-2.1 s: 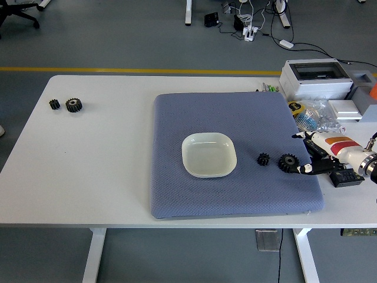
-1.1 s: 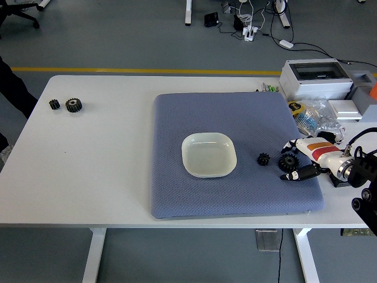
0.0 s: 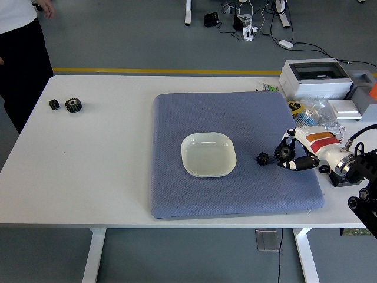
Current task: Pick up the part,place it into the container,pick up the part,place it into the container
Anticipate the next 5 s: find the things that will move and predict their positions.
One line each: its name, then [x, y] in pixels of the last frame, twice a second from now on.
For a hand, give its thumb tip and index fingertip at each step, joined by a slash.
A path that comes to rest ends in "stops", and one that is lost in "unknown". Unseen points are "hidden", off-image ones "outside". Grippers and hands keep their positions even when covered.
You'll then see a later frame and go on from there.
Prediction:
large black gear: [285, 153] [248, 139] [261, 136] [241, 137] [220, 141] [214, 144] [210, 148] [203, 152] [192, 154] [182, 154] [174, 152]
small black gear: [263, 159] [218, 155] [203, 154] [203, 153] [203, 153] [202, 154] [202, 155] [204, 156] hidden hidden [204, 155]
white bowl: [209, 155] [185, 153] [169, 152] [170, 152] [170, 152] [169, 153] [169, 156] [171, 158] stops
blue foam mat: [231, 156] [213, 157] stops
white and black robot hand: [278, 164]/[282, 144] [244, 152]/[245, 129] [256, 148]/[258, 126] [237, 150]/[236, 127] [217, 154]/[214, 131] [211, 158]/[208, 135] [207, 162]/[204, 139] [200, 166]/[197, 143] [190, 167]/[186, 144] [180, 168]/[176, 145] [171, 165]/[168, 142]
human hand with bracelet on the left: [3, 63]/[0, 66] outside outside outside [129, 93]/[124, 104] [154, 106]/[143, 118] [148, 109]/[139, 122] [147, 112]/[137, 125] [147, 107]/[137, 120] [145, 93]/[138, 103] [141, 115]/[134, 125]
human hand with watch on the right: [47, 15]/[51, 19] outside outside [98, 32]/[102, 33] [168, 48]/[173, 49] [214, 75]/[225, 76] [253, 101]/[275, 103] [250, 107]/[272, 110] [245, 107]/[258, 112] [225, 91]/[236, 99] [218, 85]/[227, 94]

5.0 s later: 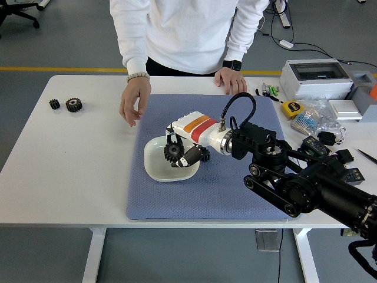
large black gear: [174, 152] [180, 150] [184, 151] [181, 159] [175, 167] [179, 168] [185, 166] stops
small black gear: [204, 155] [210, 154] [215, 154] hidden hidden hidden hidden hidden [243, 155] stops
white bowl: [171, 158] [180, 157] [183, 155] [184, 156] [186, 157] [190, 158] [195, 156] stops
white and black robot hand: [171, 165]/[168, 142] [177, 162]/[176, 140] [181, 164]/[180, 142] [180, 167]/[175, 138] [180, 168]/[171, 132] [190, 162]/[186, 130] [216, 159]/[219, 139] [219, 160]/[222, 142] [228, 153]/[231, 136] [238, 158]/[242, 144] [241, 162]/[246, 149]
human hand with bracelet on the left: [141, 115]/[134, 125] [161, 142]/[153, 156] [164, 139]/[157, 153] [164, 140]/[157, 154] [167, 142]/[160, 154] [171, 142]/[163, 155] [174, 141]/[168, 156] [167, 126]/[157, 141] [120, 74]/[117, 82] [97, 57]/[95, 62] [93, 61]/[92, 65]
human hand with watch on the right: [218, 85]/[227, 94] [218, 85]/[227, 94] [219, 109]/[230, 119] [229, 129]/[239, 141] [240, 138]/[247, 151] [240, 147]/[247, 160] [239, 147]/[247, 159] [250, 108]/[262, 114] [232, 71]/[237, 73] [219, 61]/[222, 63] [198, 60]/[201, 63]

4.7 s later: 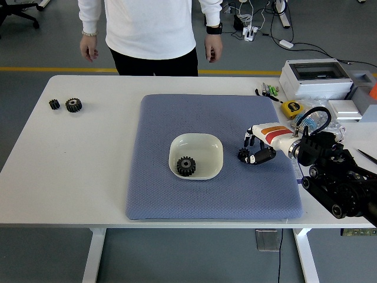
white and black robot hand: [241, 160]/[245, 147] [240, 163]/[246, 150] [243, 162]/[250, 152] [245, 159]/[254, 151] [250, 160]/[261, 149] [244, 159]/[255, 145] [235, 157]/[245, 143] [231, 158]/[242, 143] [233, 158]/[242, 147] [237, 156]/[244, 150] [239, 157]/[244, 151]
human hand with bracelet on the left: [93, 57]/[92, 62] [92, 64]/[91, 68] [92, 66]/[92, 71] [87, 65]/[86, 70] [85, 66]/[84, 71] [84, 66]/[83, 72] [84, 66]/[84, 71] [84, 65]/[84, 71] [84, 66]/[83, 71] [89, 66]/[88, 71] [90, 55]/[89, 60]
human hand with watch on the right: [209, 60]/[211, 62] [190, 60]/[194, 64] [188, 60]/[191, 63] [183, 59]/[186, 63] [181, 58]/[184, 62] [181, 58]/[184, 62] [180, 59]/[184, 62] [180, 59]/[183, 62] [181, 58]/[184, 62] [187, 63]/[189, 66] [182, 70]/[185, 75]

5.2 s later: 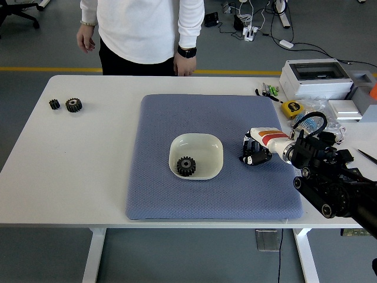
small black gear: [247, 154] [243, 144] [213, 133] [186, 152] [199, 158] [204, 159] stops
white and black robot hand: [239, 158]/[244, 151] [234, 149]/[240, 141] [203, 138]/[208, 129] [177, 158]/[180, 148] [191, 163]/[192, 154] [184, 166]/[187, 151] [175, 139]/[178, 125] [248, 80]/[252, 65] [354, 60]/[334, 32] [367, 114]/[354, 74] [375, 149]/[361, 101]
human hand with bracelet on the left: [88, 48]/[87, 53] [48, 29]/[50, 33] outside outside outside outside outside outside outside outside outside
human hand with watch on the right: [176, 73]/[180, 78] [96, 51]/[100, 55] [7, 56]/[13, 61] outside outside outside outside outside outside outside outside

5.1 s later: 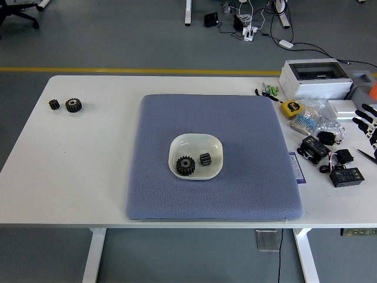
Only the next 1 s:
white and black robot hand: [376, 154]/[362, 106] [376, 150]/[372, 103] [376, 149]/[372, 101]

